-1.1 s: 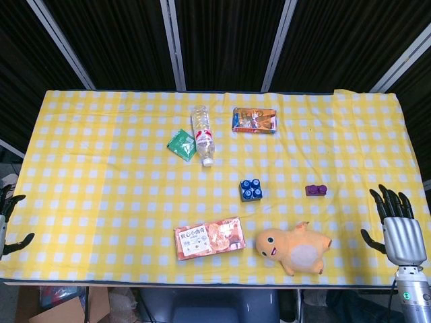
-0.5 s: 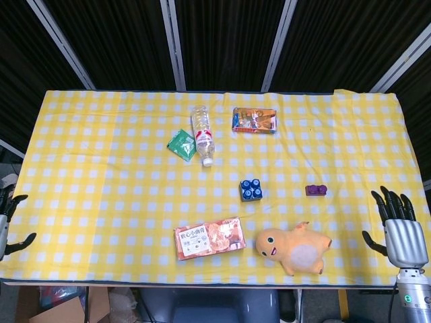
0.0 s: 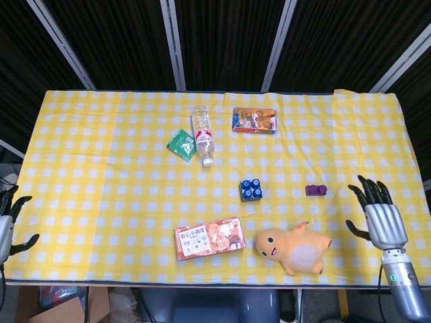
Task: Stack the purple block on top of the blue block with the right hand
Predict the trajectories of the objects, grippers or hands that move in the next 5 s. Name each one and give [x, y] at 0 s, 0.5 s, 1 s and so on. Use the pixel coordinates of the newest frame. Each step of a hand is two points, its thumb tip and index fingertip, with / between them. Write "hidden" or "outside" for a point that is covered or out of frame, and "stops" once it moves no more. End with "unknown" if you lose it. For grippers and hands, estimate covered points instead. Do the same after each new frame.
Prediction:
purple block: [316, 190] [316, 190] [316, 190] [316, 190] [316, 190] [316, 190] [317, 190] [310, 190] [294, 189] [267, 190] [253, 191]
right hand: [347, 221]/[349, 186] [326, 206]/[324, 178] [317, 199]/[314, 177] [315, 200]/[313, 181] [313, 198]/[312, 184] [313, 194]/[311, 184] [314, 194]/[313, 184] [308, 194]/[307, 184] [293, 193]/[291, 183] [267, 195]/[264, 184] [255, 197]/[249, 185]

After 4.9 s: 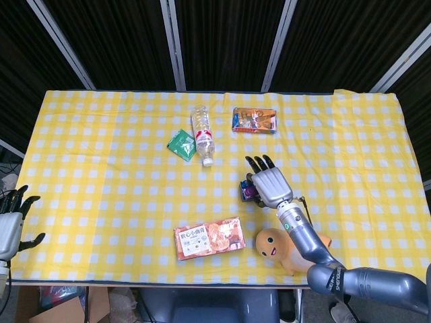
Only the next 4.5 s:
right hand: [255, 197]/[250, 184] [252, 199]/[246, 186] [253, 199]/[248, 186] [254, 199]/[249, 186] [255, 200]/[250, 187] [254, 200]/[249, 186] [254, 200]/[248, 185] [269, 202]/[263, 182] [304, 206]/[300, 175] [353, 215]/[356, 180]

